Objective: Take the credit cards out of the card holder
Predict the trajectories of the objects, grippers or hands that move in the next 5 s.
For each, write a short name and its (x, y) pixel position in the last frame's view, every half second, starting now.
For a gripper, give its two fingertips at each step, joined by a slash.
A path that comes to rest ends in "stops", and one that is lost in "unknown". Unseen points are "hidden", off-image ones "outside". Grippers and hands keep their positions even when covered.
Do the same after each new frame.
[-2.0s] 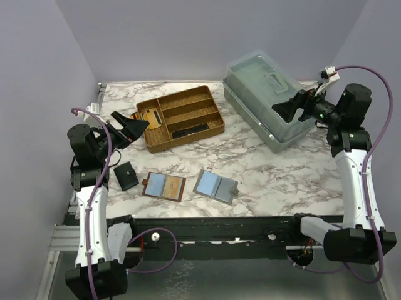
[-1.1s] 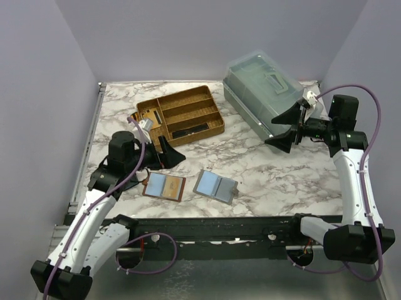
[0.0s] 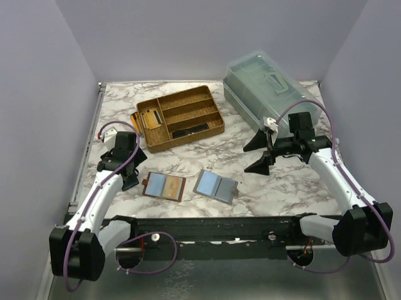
black card holder: (126, 176) (126, 176) (126, 176) (127, 176) (127, 176) (129, 176) (137, 166) (160, 157) (190, 148) (201, 140) (203, 141)
robot's left gripper: (123, 167)/(138, 156) (121, 171)/(130, 162) (125, 171)/(131, 163) (126, 173)/(131, 164) (126, 177)/(130, 168) (128, 171)/(128, 170) (133, 162)/(133, 162) (162, 151)/(162, 151) (193, 143)/(193, 143) (199, 137)/(199, 137) (199, 138)/(199, 138)
robot's right gripper: (244, 170)/(243, 150) (244, 173)/(242, 153) (244, 174)/(242, 153) (243, 175)/(241, 154) (243, 175)/(241, 154) (243, 175)/(241, 155) (243, 176)/(240, 156) (227, 180)/(224, 165) (201, 156)/(212, 148) (199, 149)/(208, 147) (205, 150)/(208, 148)

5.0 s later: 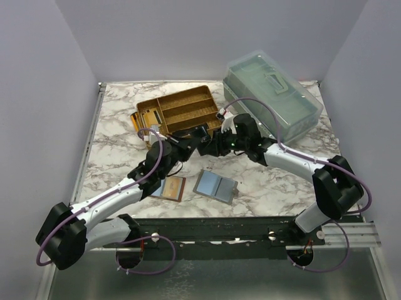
black card holder: (203, 141) (212, 149) (213, 164) (215, 162) (215, 162) (216, 162) (219, 163) (220, 169) (223, 168) (226, 164) (229, 162)
robot's left gripper: (199, 138)/(199, 138) (210, 132)/(214, 128) (186, 164)/(199, 162) (197, 167)/(207, 169) (210, 156)/(215, 158) (212, 157)/(214, 158) (213, 157)/(214, 157) (215, 165)/(216, 166) (216, 161)/(217, 163) (201, 155)/(206, 159) (186, 164)/(195, 167)
robot's right gripper: (205, 150)/(208, 148) (219, 161)/(221, 158) (221, 175)/(222, 171) (223, 171)/(222, 168) (222, 171)/(221, 168) (223, 170)/(221, 168) (220, 155)/(220, 149) (227, 152)/(225, 148) (228, 154)/(227, 154) (227, 144)/(227, 144) (228, 147)/(228, 147)

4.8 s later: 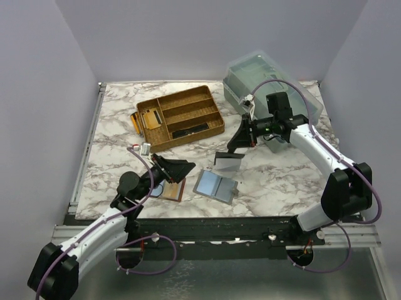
robot's left gripper: (187, 161)/(195, 163) (188, 171)/(199, 174) (187, 167)/(198, 170) (187, 167)/(197, 169) (187, 166)/(196, 168) (186, 169)/(195, 170) (186, 170)/(195, 170) (186, 171)/(196, 171) (194, 172)/(205, 172) (209, 170)/(220, 169) (219, 162)/(228, 159)
robot's right gripper: (227, 146)/(227, 146) (231, 145)/(231, 145) (244, 140)/(248, 138) (238, 130)/(245, 121) (221, 170)/(222, 166) (227, 183)/(228, 179) (237, 171)/(242, 162) (238, 164)/(246, 153) (238, 163)/(242, 158) (240, 159)/(242, 158) (234, 163)/(235, 163)

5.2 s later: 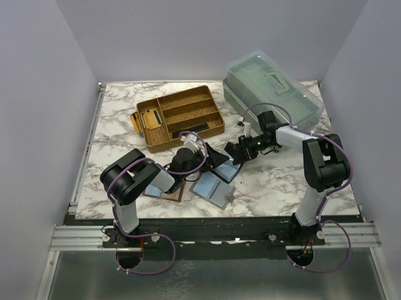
robot's left gripper: (219, 161)/(228, 157) (225, 157)/(229, 154) (232, 153)/(236, 150) (231, 152)/(235, 148) (220, 146)/(227, 142) (199, 158)/(210, 153) (198, 165)/(209, 159) (207, 164)/(217, 159) (211, 165)/(219, 159) (213, 163)/(221, 157) (216, 161)/(223, 155)
robot's right gripper: (234, 163)/(234, 163) (233, 162)/(237, 159) (239, 152)/(241, 146) (233, 178)/(234, 164) (228, 169)/(230, 158) (226, 172)/(231, 163) (225, 173)/(231, 163) (225, 173)/(231, 164) (225, 173)/(230, 166) stops

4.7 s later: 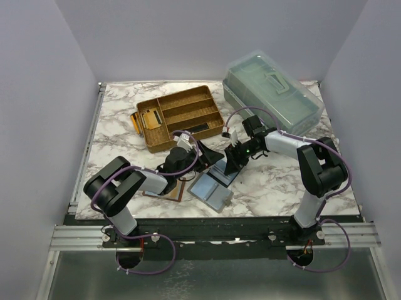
robot's left gripper: (215, 161)/(223, 155) (214, 160)/(222, 154) (212, 161)/(220, 154) (214, 159)/(222, 153) (217, 160)/(224, 155) (222, 160)/(227, 156) (223, 159)/(228, 155) (213, 161)/(219, 157) (210, 167)/(217, 162) (207, 174)/(214, 168) (208, 174)/(215, 168)
robot's right gripper: (225, 173)/(229, 167) (225, 173)/(229, 168) (224, 173)/(228, 168) (224, 173)/(228, 168) (224, 173)/(228, 168) (225, 172)/(229, 167) (227, 168)/(229, 167) (228, 166)/(228, 166) (226, 163)/(226, 163) stops

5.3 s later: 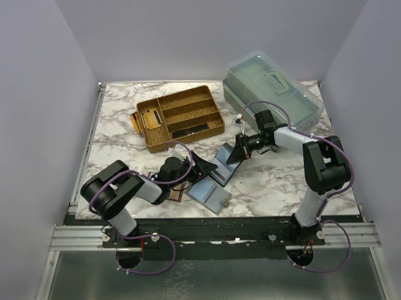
black card holder: (224, 165) (227, 163) (229, 163) (229, 163) (230, 164) (231, 164) (229, 164) (231, 164) (228, 163) (227, 159) (227, 157)
robot's left gripper: (211, 172)/(217, 166) (214, 168)/(218, 163) (215, 169)/(218, 164) (216, 169)/(219, 163) (217, 165)/(219, 162) (219, 162)/(219, 162) (219, 163)/(219, 163) (222, 162)/(222, 162) (219, 162)/(219, 162) (219, 160)/(219, 160) (222, 158)/(222, 158)
robot's right gripper: (227, 162)/(227, 162) (227, 162)/(227, 162) (228, 161)/(228, 161) (228, 162)/(228, 162) (227, 163)/(228, 163) (228, 163)/(228, 163) (233, 153)/(235, 152) (229, 153)/(229, 151) (223, 160)/(225, 159) (225, 157)/(226, 155) (228, 156)/(227, 153)

